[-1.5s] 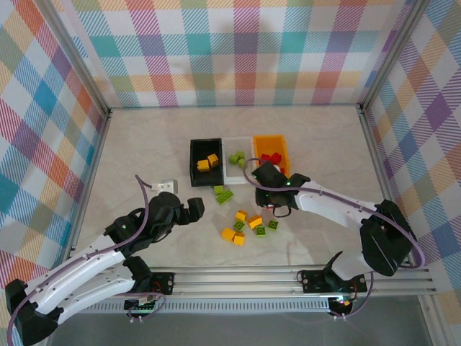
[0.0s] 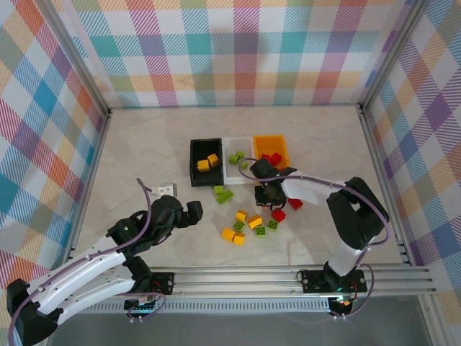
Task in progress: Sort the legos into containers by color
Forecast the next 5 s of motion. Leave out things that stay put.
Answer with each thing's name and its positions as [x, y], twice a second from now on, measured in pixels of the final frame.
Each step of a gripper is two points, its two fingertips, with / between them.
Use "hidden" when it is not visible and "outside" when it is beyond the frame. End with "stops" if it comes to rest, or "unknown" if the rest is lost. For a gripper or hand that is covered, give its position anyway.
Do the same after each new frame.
yellow lego brick: [228, 234] [228, 234] [228, 234] [228, 234] hidden hidden hidden [211, 169] hidden [215, 169] [215, 169]
robot's left gripper: [172, 209]/[197, 205] [173, 209]/[198, 206] [183, 213]/[208, 212] [219, 224]/[238, 230] [215, 230]/[227, 234] [204, 217]/[215, 220] [202, 157]/[213, 156] [203, 151]/[221, 148] [198, 168]/[221, 164] [192, 194]/[214, 188] [189, 198]/[211, 193]
robot's right gripper: [261, 200]/[269, 200] [267, 154]/[275, 155] [260, 146]/[278, 149] [265, 167]/[284, 170] [266, 165]/[286, 169] [267, 165]/[287, 169] [272, 177]/[291, 181] [277, 189]/[297, 193] [285, 199]/[305, 206] [286, 201]/[305, 208] [287, 196]/[298, 199]

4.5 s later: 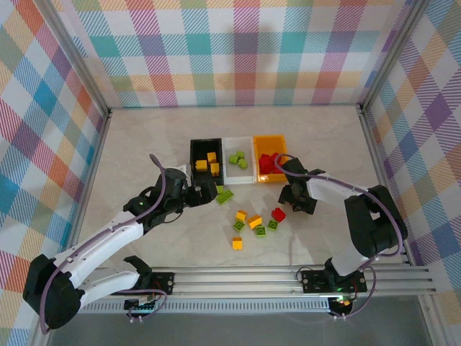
yellow lego brick: [237, 244] [237, 244] [237, 244] [237, 244] hidden hidden hidden hidden hidden [205, 155] [205, 154]
robot's left gripper: [192, 194]/[214, 188] [189, 198]/[211, 193] [192, 203]/[214, 199] [197, 211]/[221, 210] [228, 222]/[249, 230] [226, 240]/[243, 250] [230, 241]/[238, 246] [208, 209]/[217, 211] [199, 158]/[207, 157] [202, 147]/[224, 144] [177, 188]/[202, 184]
robot's right gripper: [286, 201]/[305, 208] [287, 196]/[298, 199] [271, 155]/[281, 158] [263, 144]/[282, 149] [270, 177]/[290, 181] [274, 180]/[294, 184] [276, 178]/[296, 182] [276, 178]/[297, 183] [277, 180]/[297, 185] [267, 188]/[289, 190] [222, 204]/[245, 196]

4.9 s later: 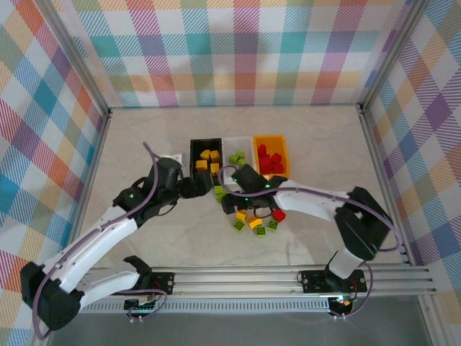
long green lego brick: [225, 197] hidden hidden hidden [232, 164] [232, 165] [232, 166] [231, 168] hidden hidden [231, 169]
green lego brick: [218, 190] [218, 190] [218, 190] [218, 190] [218, 190] hidden hidden hidden hidden hidden [246, 172]
robot's left gripper: [183, 182]/[208, 178] [161, 195]/[187, 190] [159, 196]/[185, 190] [163, 198]/[189, 193] [184, 203]/[206, 200] [204, 201]/[222, 203] [209, 194]/[225, 196] [217, 195]/[224, 196] [235, 165]/[243, 166] [234, 159]/[251, 158] [219, 164]/[244, 164]
robot's right gripper: [228, 204]/[249, 198] [218, 202]/[240, 192] [218, 201]/[233, 193] [227, 189]/[242, 185] [226, 154]/[246, 154] [236, 154]/[260, 155] [244, 158]/[268, 159] [249, 157]/[274, 158] [263, 183]/[288, 185] [269, 195]/[293, 198] [270, 206]/[292, 213]

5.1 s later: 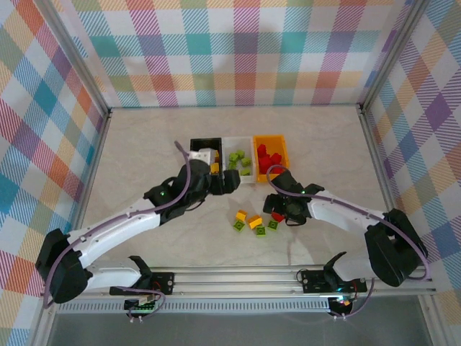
red lego brick: [278, 215] [278, 215] hidden hidden [271, 150] stops
yellow lego brick: [241, 216] [241, 216] [241, 216] [241, 216] [241, 216] hidden hidden hidden hidden hidden [214, 151]
robot's left gripper: [212, 175]/[236, 174] [192, 194]/[217, 190] [192, 198]/[216, 196] [198, 204]/[222, 205] [223, 204]/[243, 208] [232, 212]/[247, 219] [232, 212]/[238, 215] [202, 171]/[209, 171] [202, 151]/[219, 149] [223, 199]/[243, 205] [230, 225]/[246, 234]
robot's right gripper: [270, 208]/[292, 215] [275, 214]/[288, 218] [266, 175]/[278, 179] [265, 144]/[283, 150] [263, 158]/[285, 163] [269, 168]/[292, 174] [270, 167]/[293, 173] [273, 169]/[295, 176] [275, 175]/[298, 182] [276, 179]/[299, 187] [276, 180]/[300, 188]

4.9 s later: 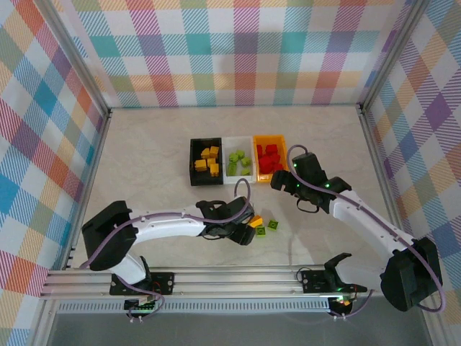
yellow lego brick: [255, 221] [255, 221] [255, 221] [255, 221] [255, 221] hidden hidden hidden hidden [203, 172] [203, 172]
robot's left gripper: [231, 225]/[248, 234] [231, 224]/[243, 231] [232, 218]/[239, 222] [234, 157]/[241, 158] [232, 155]/[251, 156] [195, 192]/[220, 191] [179, 204]/[204, 201] [176, 203]/[202, 199] [172, 205]/[198, 200] stops
robot's right gripper: [276, 181]/[299, 188] [277, 180]/[300, 187] [277, 180]/[300, 187] [278, 180]/[301, 187] [279, 180]/[302, 188] [252, 209]/[275, 208] [246, 223]/[263, 219] [245, 218]/[257, 215] [207, 164]/[218, 162] [197, 156]/[217, 154] [243, 196]/[264, 195]

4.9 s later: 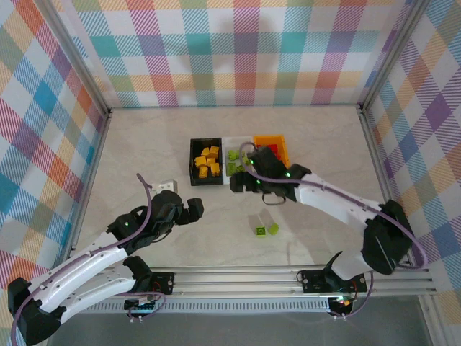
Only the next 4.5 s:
green lego brick: [273, 228] [273, 228] [274, 229] hidden hidden hidden [232, 169] [232, 169] [232, 169] hidden
robot's left gripper: [172, 207]/[198, 203] [178, 208]/[203, 204] [181, 207]/[206, 203] [182, 207]/[207, 204] [178, 207]/[203, 204] [193, 210]/[217, 211] [245, 232]/[264, 245] [256, 229]/[269, 238] [249, 226]/[257, 231] [235, 166]/[245, 167]
robot's right gripper: [234, 183]/[255, 182] [268, 225]/[285, 227] [273, 225]/[281, 227] [258, 197]/[265, 197] [233, 158]/[240, 158] [233, 158]/[255, 160] [276, 178]/[300, 184] [283, 177]/[307, 183] [285, 178]/[309, 185] [286, 182]/[310, 189]

